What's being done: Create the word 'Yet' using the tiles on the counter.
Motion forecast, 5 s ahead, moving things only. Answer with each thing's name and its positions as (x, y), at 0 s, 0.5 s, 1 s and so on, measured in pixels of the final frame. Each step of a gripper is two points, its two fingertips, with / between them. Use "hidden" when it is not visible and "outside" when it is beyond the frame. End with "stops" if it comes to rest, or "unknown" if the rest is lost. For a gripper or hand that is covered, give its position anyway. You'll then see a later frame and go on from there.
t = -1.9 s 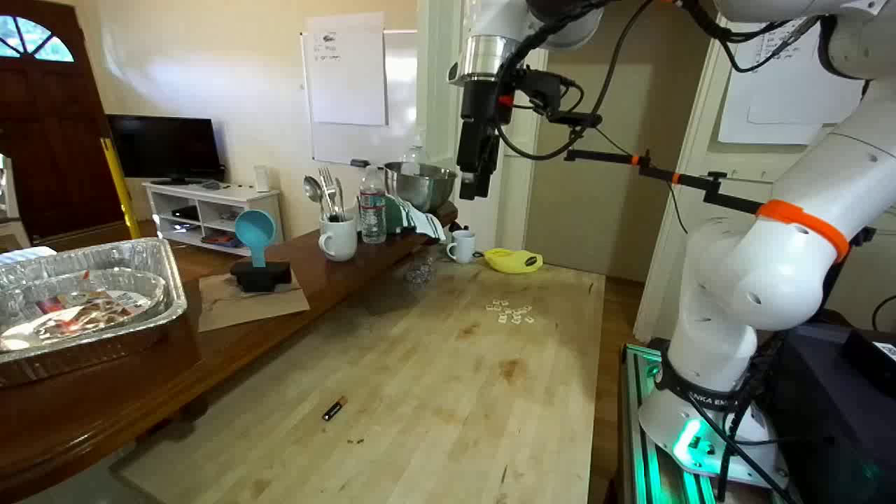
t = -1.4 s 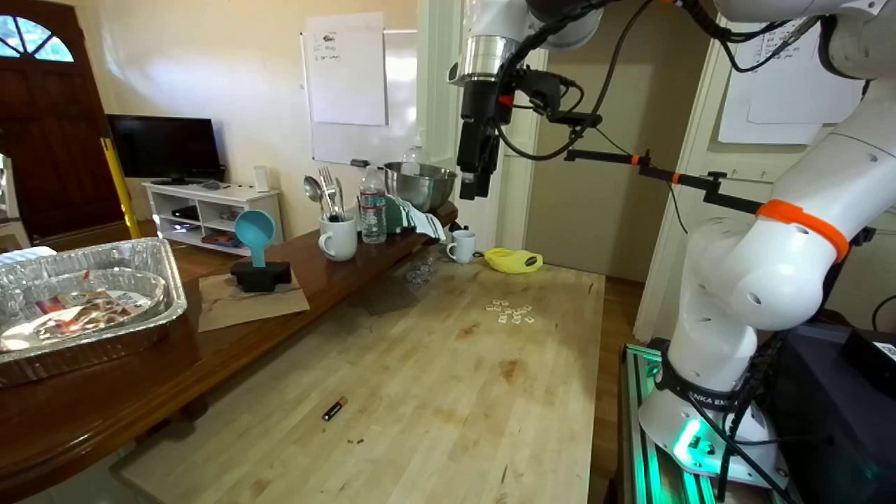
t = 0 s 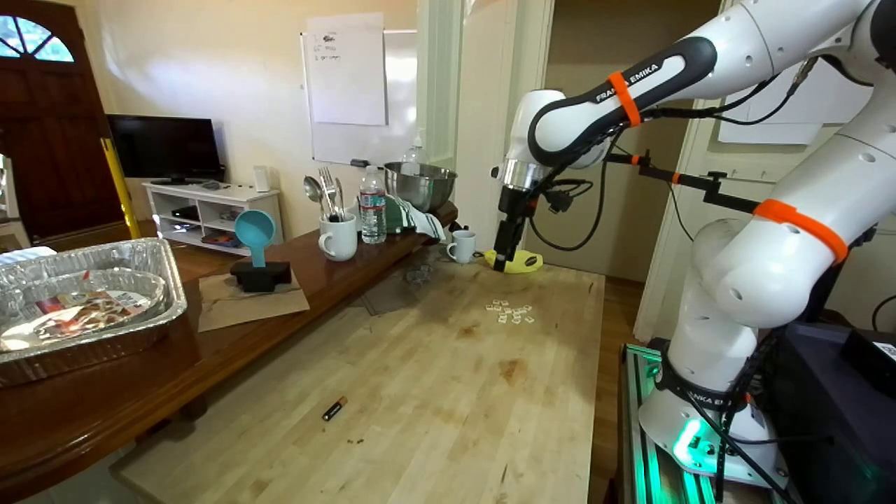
small white letter tile: (503, 319) (503, 319) (503, 319) (503, 319) (503, 319) (503, 319) (502, 319) (498, 321) (492, 325) (486, 331) (481, 336)
gripper: (508, 261)/(500, 271) (512, 265)/(503, 275) (511, 270)/(502, 282) (510, 290)/(504, 302) (510, 304)/(509, 308) (508, 312)/(508, 312) (508, 318)/(507, 318) (505, 321)/(505, 321) (499, 324)/(499, 324) (493, 329)/(493, 329) (487, 335)/(487, 335)

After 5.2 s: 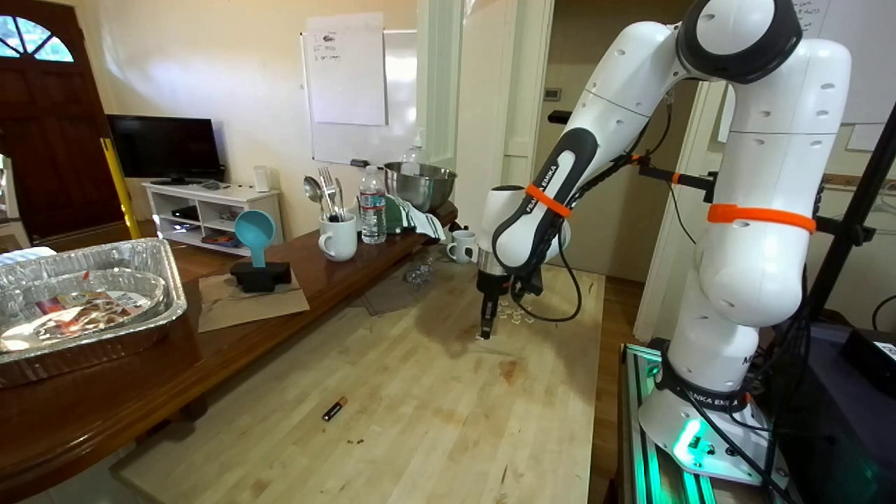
gripper: (485, 336)/(485, 337) (484, 341)/(484, 341) (483, 345)/(483, 345) (479, 343)/(479, 343) (476, 324)/(476, 324) (489, 306)/(489, 306) (501, 308)/(501, 308) stops

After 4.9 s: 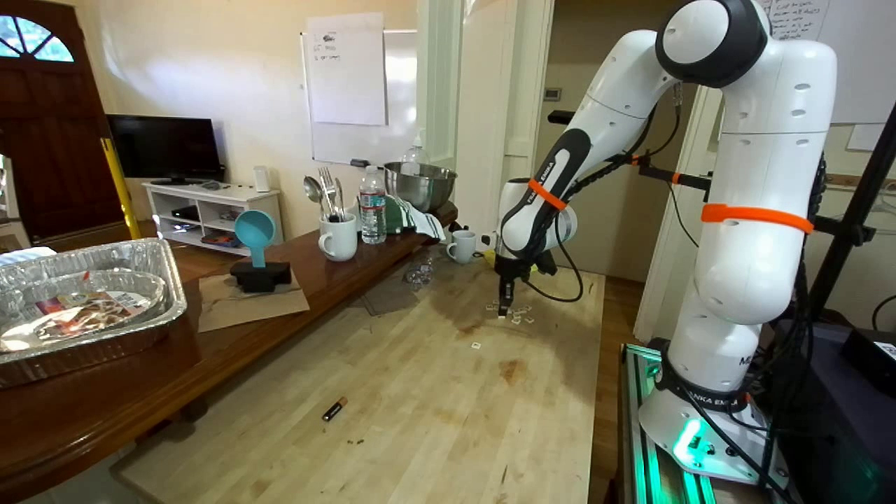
small white letter tile: (501, 316) (498, 321) (494, 328) (491, 332) (487, 337) (482, 341) stops
gripper: (502, 314)/(502, 314) (499, 317)/(499, 318) (496, 324)/(496, 324) (493, 330)/(493, 330) (489, 334)/(489, 334) (485, 338)/(485, 338) stops

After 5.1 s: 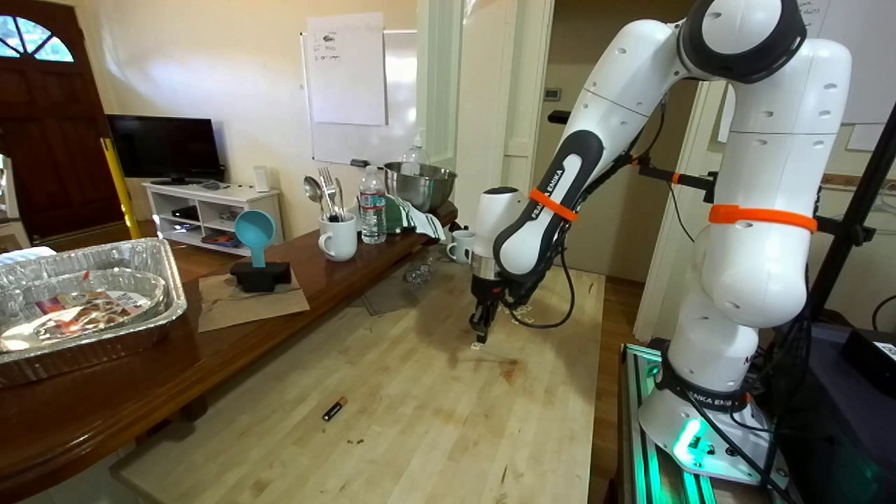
gripper: (482, 341)/(482, 341) (480, 341)/(480, 342) (480, 342)/(480, 342) (479, 343)/(479, 343) (477, 338)/(477, 338) (474, 324)/(474, 324) (490, 307)/(490, 308) (503, 299)/(503, 300) (510, 302)/(510, 302) stops

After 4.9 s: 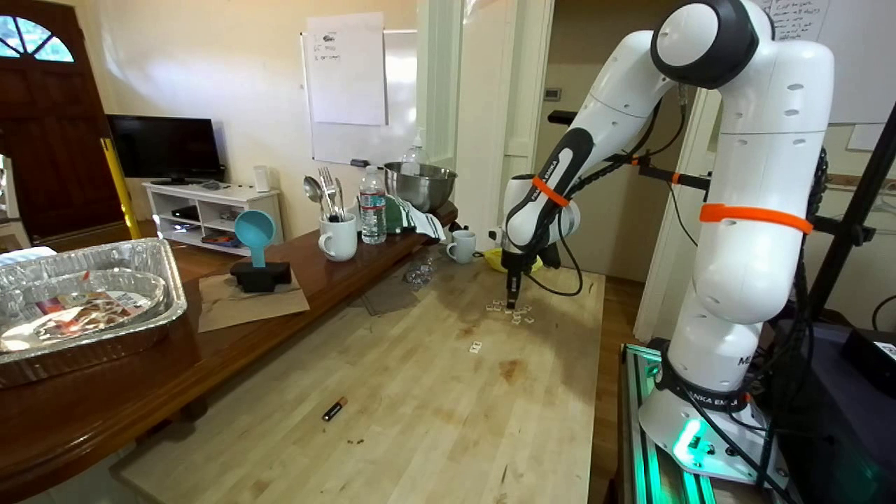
small white letter tile: (508, 311) (508, 311) (507, 312) (506, 314) (503, 318) (499, 322) (493, 328) (488, 333) (484, 338) (480, 342) (477, 345)
gripper: (511, 307)/(511, 307) (510, 309)/(510, 309) (509, 309)/(509, 310) (507, 310)/(507, 311) (505, 313)/(505, 314) (501, 319)/(501, 319) (496, 324)/(496, 324) (492, 329)/(492, 329) (488, 334)/(488, 334) (483, 339)/(483, 339) (481, 341)/(481, 342)

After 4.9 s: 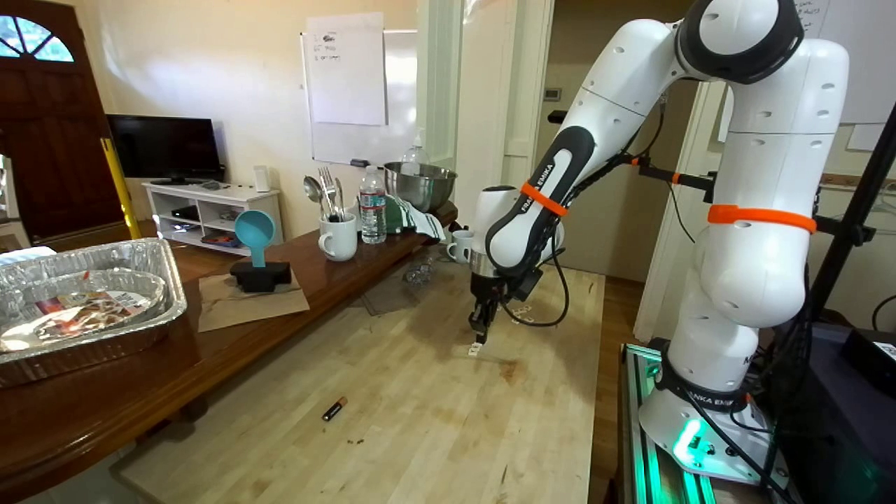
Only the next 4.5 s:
gripper: (481, 341)/(481, 341) (481, 342)/(481, 342) (481, 344)/(481, 344) (481, 344)/(481, 345) (478, 345)/(478, 345) (473, 340)/(472, 341) (476, 331)/(471, 344) (481, 322)/(476, 343) stops

